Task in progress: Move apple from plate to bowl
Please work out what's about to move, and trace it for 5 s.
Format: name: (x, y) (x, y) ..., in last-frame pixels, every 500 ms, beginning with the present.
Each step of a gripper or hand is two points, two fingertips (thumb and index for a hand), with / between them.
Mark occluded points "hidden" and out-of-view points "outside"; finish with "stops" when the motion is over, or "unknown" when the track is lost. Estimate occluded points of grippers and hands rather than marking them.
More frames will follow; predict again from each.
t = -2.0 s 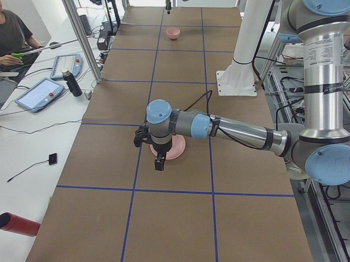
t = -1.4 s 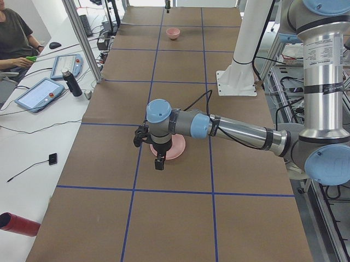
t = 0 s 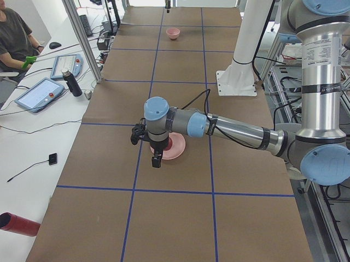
small pink bowl: (173, 33) (173, 33) (173, 33) (173, 33) (173, 33) (173, 33) (173, 33) (173, 33) (172, 33) (167, 42) (164, 52)
hand on the left: (29, 64)/(31, 67) (29, 64)/(31, 67) (29, 64)/(31, 67) (29, 64)/(31, 67) (29, 64)/(31, 67) (29, 64)/(31, 67) (29, 64)/(31, 67) (29, 64)/(31, 67) (29, 64)/(31, 67) (34, 51)/(38, 53) (40, 43)/(45, 43)
hand on the right: (40, 51)/(44, 50) (40, 51)/(44, 50) (40, 51)/(44, 50) (40, 51)/(44, 50) (40, 51)/(44, 50) (40, 51)/(44, 50) (40, 51)/(44, 50) (40, 51)/(44, 50) (40, 51)/(44, 50) (38, 43)/(42, 43) (39, 38)/(44, 38)
robot's left gripper: (158, 166)/(163, 149) (159, 166)/(163, 149) (158, 167)/(163, 150) (158, 166)/(163, 149) (155, 164)/(161, 148) (154, 164)/(160, 148) (155, 165)/(160, 148) (154, 164)/(160, 148) (154, 164)/(160, 148) (155, 160)/(161, 144) (163, 146)/(166, 132)
robot's right gripper: (168, 13)/(166, 9) (168, 13)/(166, 9) (168, 13)/(166, 9) (169, 14)/(167, 9) (169, 16)/(167, 12) (173, 27)/(172, 23) (172, 31)/(171, 27) (172, 33)/(171, 30) (171, 31)/(171, 31) (166, 34)/(166, 34) (164, 51)/(164, 51)

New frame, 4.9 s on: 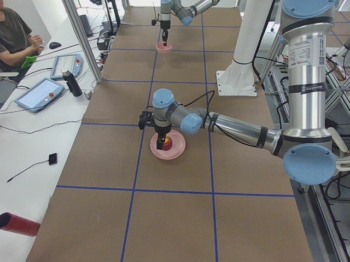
red apple: (166, 144) (166, 144) (166, 144) (166, 144) (166, 144) (166, 144) (166, 143) (167, 140) (167, 122) (166, 104) (164, 87)
small pink bowl: (164, 48) (164, 61) (164, 73) (164, 77) (164, 77) (164, 77) (164, 77) (164, 77) hidden hidden hidden
hand on the left: (37, 43)/(43, 43) (47, 43)/(53, 44) (54, 44)/(60, 45) (55, 44)/(61, 45) (55, 44)/(61, 45) (55, 44)/(61, 45) (55, 44)/(61, 45) (55, 44)/(61, 45) (55, 44)/(61, 45) (55, 44)/(61, 45) (48, 44)/(53, 45)
hand on the right: (36, 38)/(41, 38) (46, 40)/(52, 41) (53, 42)/(59, 43) (54, 43)/(60, 44) (54, 43)/(60, 44) (54, 43)/(60, 44) (54, 43)/(60, 44) (54, 43)/(60, 44) (54, 43)/(60, 44) (54, 43)/(60, 44) (48, 42)/(53, 43)
robot's left gripper: (160, 149)/(164, 134) (165, 145)/(168, 131) (165, 144)/(168, 131) (165, 146)/(168, 132) (162, 146)/(166, 134) (160, 148)/(164, 136) (163, 148)/(166, 136) (165, 148)/(167, 137) (168, 137)/(170, 127) (166, 110)/(166, 100) (167, 85)/(167, 77)
robot's right gripper: (165, 46)/(165, 46) (165, 61)/(165, 61) (165, 70)/(166, 70) (166, 74)/(166, 73) (164, 75)/(167, 70) (164, 75)/(167, 69) (164, 75)/(167, 69) (164, 75)/(167, 69) (162, 71)/(165, 65) (159, 48)/(162, 45) (162, 33)/(163, 31)

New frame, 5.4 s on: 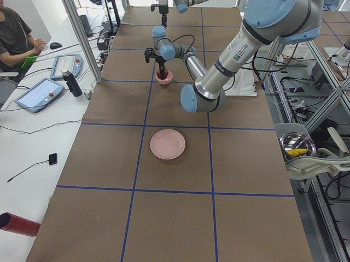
hand on the left: (40, 44)/(45, 44) (32, 58)/(35, 60) (29, 64)/(31, 67) stops
hand on the right: (41, 41)/(46, 43) (41, 48)/(45, 47) (41, 51)/(45, 49) stops
robot's left gripper: (163, 78)/(162, 71) (163, 77)/(162, 70) (164, 79)/(164, 72) (164, 79)/(164, 71) (163, 78)/(163, 69) (163, 97)/(165, 87) (152, 133)/(159, 120) (148, 152)/(156, 137) (152, 160)/(160, 144) (151, 164)/(158, 148) (151, 165)/(159, 149)
robot's right gripper: (164, 30)/(165, 27) (165, 30)/(165, 27) (165, 30)/(165, 27) (165, 30)/(165, 27) (164, 29)/(165, 26) (162, 21)/(162, 18) (162, 17)/(162, 13) (162, 16)/(162, 12) (163, 16)/(163, 11) (166, 13)/(166, 9) (165, 12)/(165, 8)

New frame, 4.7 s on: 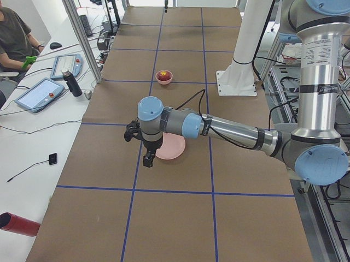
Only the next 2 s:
robot's left gripper: (150, 165)/(158, 149) (155, 165)/(162, 148) (160, 160)/(167, 144) stops
robot's right gripper: (165, 13)/(165, 8) (164, 12)/(164, 7) (161, 13)/(161, 8) (158, 17)/(157, 12) (159, 20)/(158, 15)

